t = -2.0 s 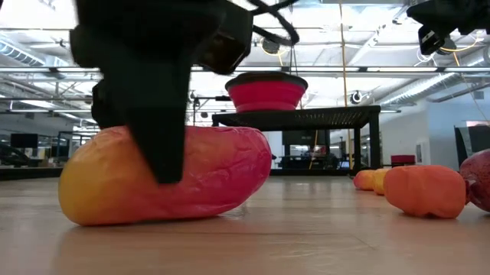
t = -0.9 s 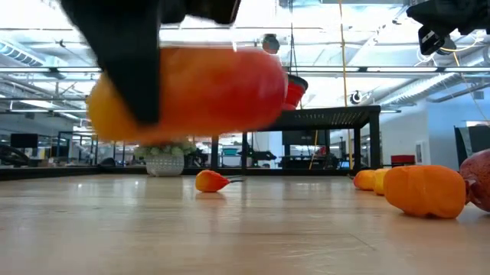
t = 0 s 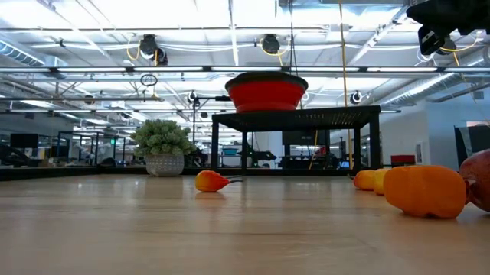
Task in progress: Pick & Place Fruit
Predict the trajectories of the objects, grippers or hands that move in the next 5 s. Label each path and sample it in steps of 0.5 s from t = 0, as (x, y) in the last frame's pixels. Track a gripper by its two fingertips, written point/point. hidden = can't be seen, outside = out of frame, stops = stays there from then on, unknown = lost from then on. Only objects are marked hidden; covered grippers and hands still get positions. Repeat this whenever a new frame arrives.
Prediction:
red-yellow mango: hidden hidden hidden hidden hidden hidden (265, 22) (269, 34) (274, 50) (277, 59) hidden
robot's left gripper: outside outside outside outside outside outside (265, 39)/(275, 32) (263, 42)/(271, 36) (278, 64)/(287, 60) (272, 81)/(279, 77) (268, 84)/(276, 80)

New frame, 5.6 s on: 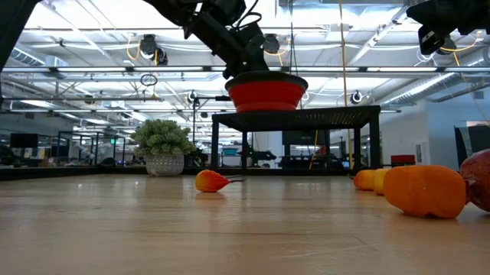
robot's left gripper: (265, 87)/(275, 82) (265, 44)/(273, 34) outside outside outside (245, 64)/(256, 52) (213, 135)/(217, 142) (212, 167)/(206, 179) (209, 185)/(198, 198) (211, 190)/(204, 196) (209, 188)/(206, 191)

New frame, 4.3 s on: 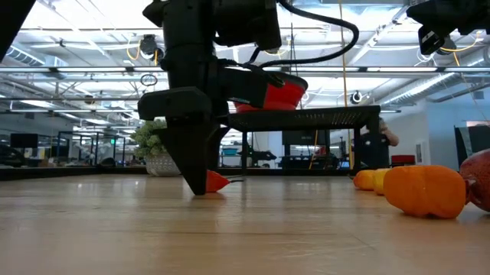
small red-orange pear: (211, 181) (212, 182) (235, 128) (260, 55) hidden hidden hidden hidden hidden hidden (263, 18)
robot's left gripper: (212, 188)/(201, 197) (209, 192)/(205, 195) (224, 155)/(223, 156) outside outside outside outside outside outside outside (267, 25)/(271, 21)

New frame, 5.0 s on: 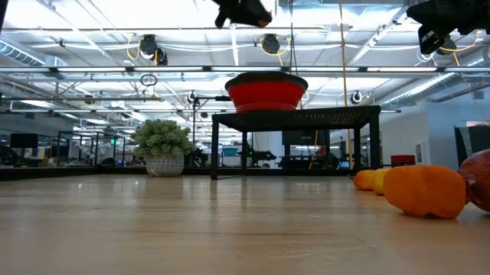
small red-orange pear: (263, 18) (253, 41) (254, 60) hidden (244, 73) hidden hidden hidden hidden hidden hidden
robot's left gripper: (267, 25)/(271, 21) (255, 48)/(259, 46) (260, 64)/(263, 62) (252, 83)/(254, 81) (247, 75)/(250, 73) (249, 87)/(252, 85) (247, 91)/(250, 90) (246, 92)/(251, 89) (251, 51)/(257, 45) (264, 12)/(264, 11) outside
robot's right gripper: (413, 17)/(413, 17) (413, 17)/(413, 17) (412, 17)/(412, 17) (412, 17)/(412, 17) (412, 17)/(412, 17) (413, 17)/(413, 17) (413, 17)/(413, 17) (413, 17)/(413, 17) (413, 16)/(413, 16) (412, 12)/(412, 12) (422, 4)/(422, 4)

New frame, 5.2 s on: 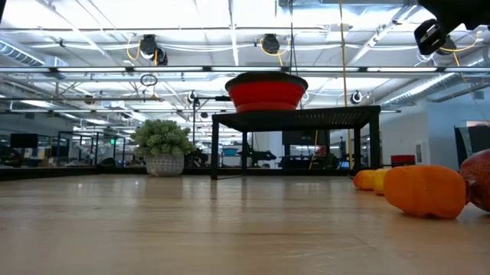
robot's left gripper: outside outside (255, 10)/(255, 9) (192, 3)/(191, 2) (155, 13)/(154, 12) (131, 25)/(130, 24) (125, 33)/(123, 31) stops
robot's right gripper: (424, 4)/(424, 4) (416, 32)/(416, 32) (397, 25)/(397, 25) (376, 15)/(376, 15) outside (341, 16)/(341, 16) (362, 82)/(362, 82) (369, 109)/(369, 113) (371, 129)/(380, 138) (357, 131)/(374, 139) (352, 133)/(369, 140)

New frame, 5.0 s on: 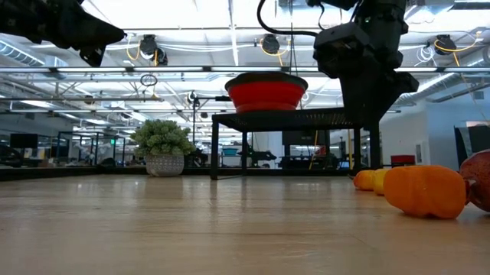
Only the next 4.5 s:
small red-orange pear: (366, 180) (366, 180) (366, 180) (361, 171) (339, 131) hidden hidden hidden hidden (281, 2)
robot's right gripper: (352, 133)/(369, 140) (357, 170)/(375, 176) (358, 185)/(375, 192) (359, 189)/(373, 194) (354, 170)/(361, 176) outside/(295, 9) outside outside outside outside

